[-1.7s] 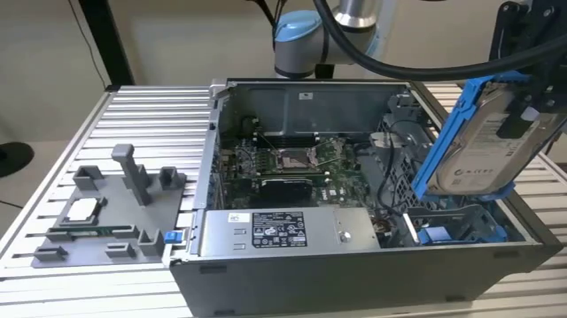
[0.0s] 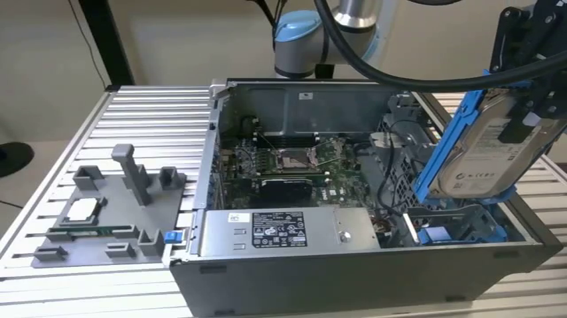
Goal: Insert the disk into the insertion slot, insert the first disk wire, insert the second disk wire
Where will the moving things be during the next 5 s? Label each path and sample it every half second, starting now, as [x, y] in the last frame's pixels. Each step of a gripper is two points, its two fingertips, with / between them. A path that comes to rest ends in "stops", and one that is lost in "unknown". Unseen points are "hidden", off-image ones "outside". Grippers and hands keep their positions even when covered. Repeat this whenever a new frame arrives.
hard disk in blue caddy: [488, 148] [488, 148] [488, 149] [488, 150] [486, 154] [484, 158] [482, 162] [480, 165] [480, 167] stops
gripper: [500, 131]/[500, 131] [500, 132]/[500, 132] [500, 132]/[500, 132] [500, 133]/[500, 133] [499, 137]/[499, 137] [496, 144]/[496, 144] [493, 151]/[493, 151] [491, 153]/[491, 153] [491, 153]/[491, 153] [487, 149]/[487, 149] [491, 157]/[491, 157]

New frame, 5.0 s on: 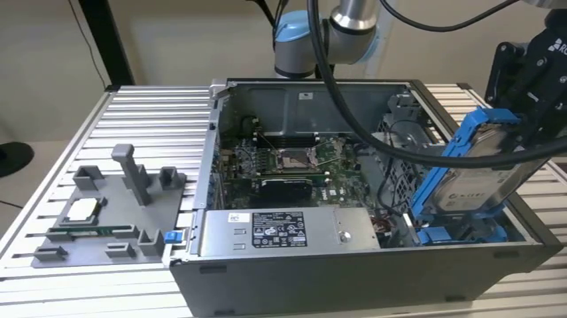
hard disk in blue caddy: [481, 170] [480, 173] [480, 176] [479, 179] [477, 179] [475, 179] stops
gripper: [491, 157]/[491, 157] [495, 162]/[495, 162] [494, 165]/[494, 165] [492, 165]/[492, 165] [488, 163]/[488, 163] [487, 164]/[487, 164] [486, 166]/[486, 166] [484, 168]/[484, 168] [482, 170]/[482, 170] [482, 170]/[482, 170] [488, 160]/[488, 160]

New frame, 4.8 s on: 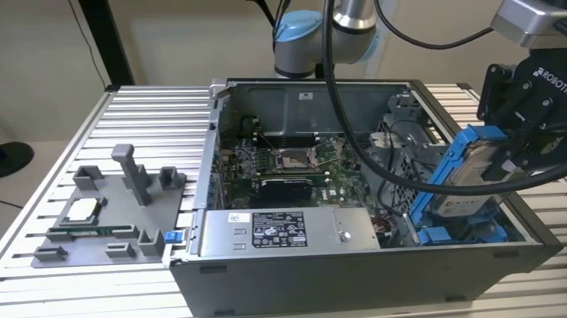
gripper: [485, 165]/[485, 165] [491, 156]/[491, 156] [495, 161]/[495, 161] [492, 166]/[492, 166] [484, 165]/[484, 165] [480, 168]/[480, 168] [482, 169]/[482, 169] [484, 168]/[484, 168] [484, 170]/[484, 170] [484, 170]/[484, 170] [491, 160]/[491, 160]

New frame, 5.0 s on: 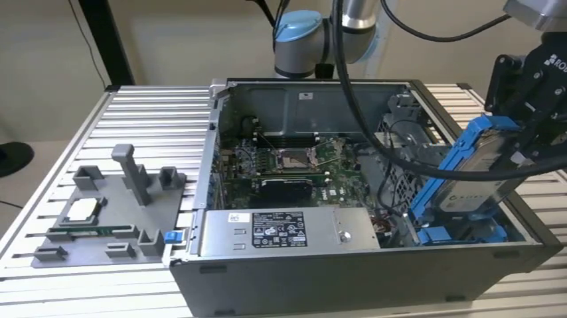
hard disk in blue caddy: [478, 176] [488, 159] [491, 161] [493, 167] [489, 170] [485, 173] [480, 178] [475, 182] [471, 184] [467, 187] [464, 192]
gripper: [491, 160]/[491, 160] [502, 147]/[502, 147] [507, 148]/[507, 148] [506, 153]/[506, 153] [502, 157]/[502, 157] [497, 160]/[497, 160] [492, 163]/[492, 163] [488, 167]/[488, 167] [485, 170]/[485, 170] [481, 172]/[481, 172] [476, 176]/[476, 176]

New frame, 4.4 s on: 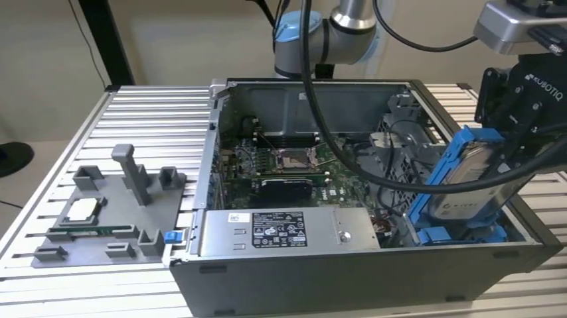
hard disk in blue caddy: [468, 185] [465, 191] [462, 195] [459, 199] [458, 201] [446, 221] [434, 240] stops
gripper: [482, 171]/[482, 171] [477, 175]/[477, 175] [473, 180]/[473, 180] [469, 185]/[469, 185] [468, 186]/[468, 186] [468, 186]/[468, 186] [468, 186]/[468, 186] [468, 186]/[468, 186] [469, 185]/[469, 185] [468, 183]/[468, 183] [459, 176]/[459, 176]

